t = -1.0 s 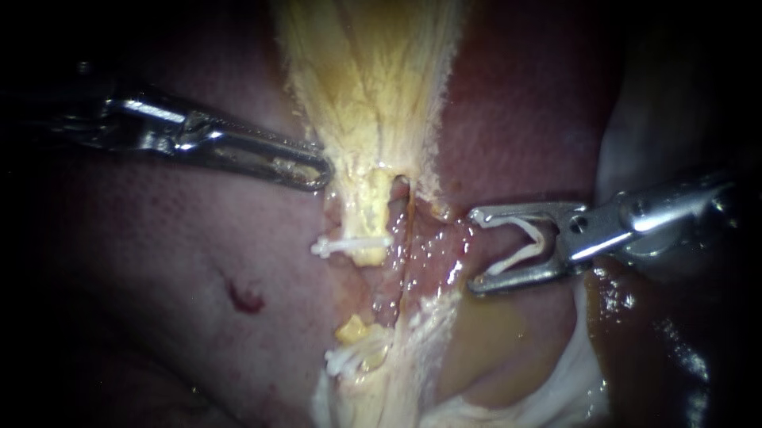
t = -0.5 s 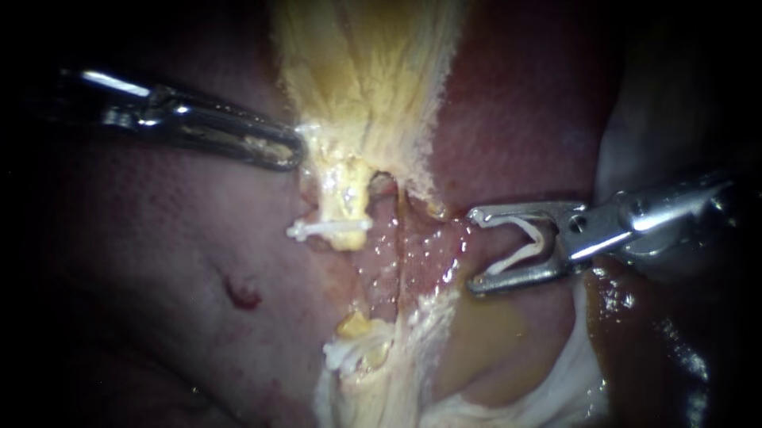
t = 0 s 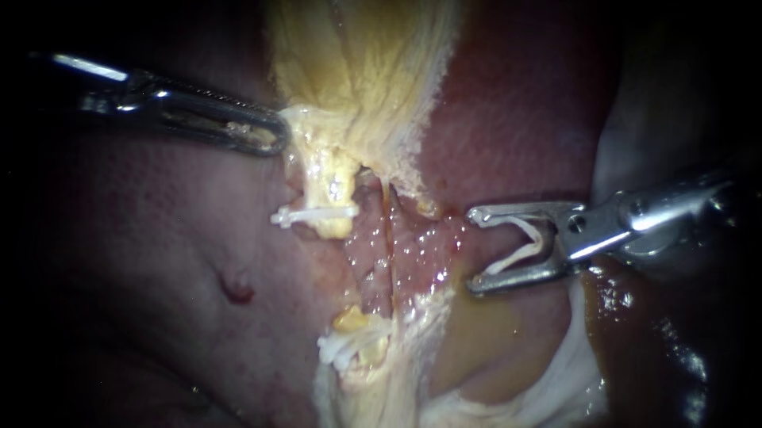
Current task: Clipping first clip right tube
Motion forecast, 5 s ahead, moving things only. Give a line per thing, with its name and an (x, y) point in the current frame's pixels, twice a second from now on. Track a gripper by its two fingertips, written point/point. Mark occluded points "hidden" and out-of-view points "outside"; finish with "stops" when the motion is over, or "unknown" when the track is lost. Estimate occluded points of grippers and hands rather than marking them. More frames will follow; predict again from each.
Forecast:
white surgical clip: (514, 244) (467, 262) (423, 279) (405, 295) (396, 300) (396, 303) (404, 327) (399, 330) (396, 328) (397, 322) (398, 319)
right gripper: (469, 215)/(469, 287) (426, 233)/(423, 303) (389, 253)/(382, 317) (368, 271)/(368, 333) (357, 278)/(358, 338) (357, 281)/(358, 341) (358, 306)/(371, 376) (354, 311)/(367, 377) (351, 315)/(362, 367) (352, 321)/(357, 349) (352, 325)/(356, 339)

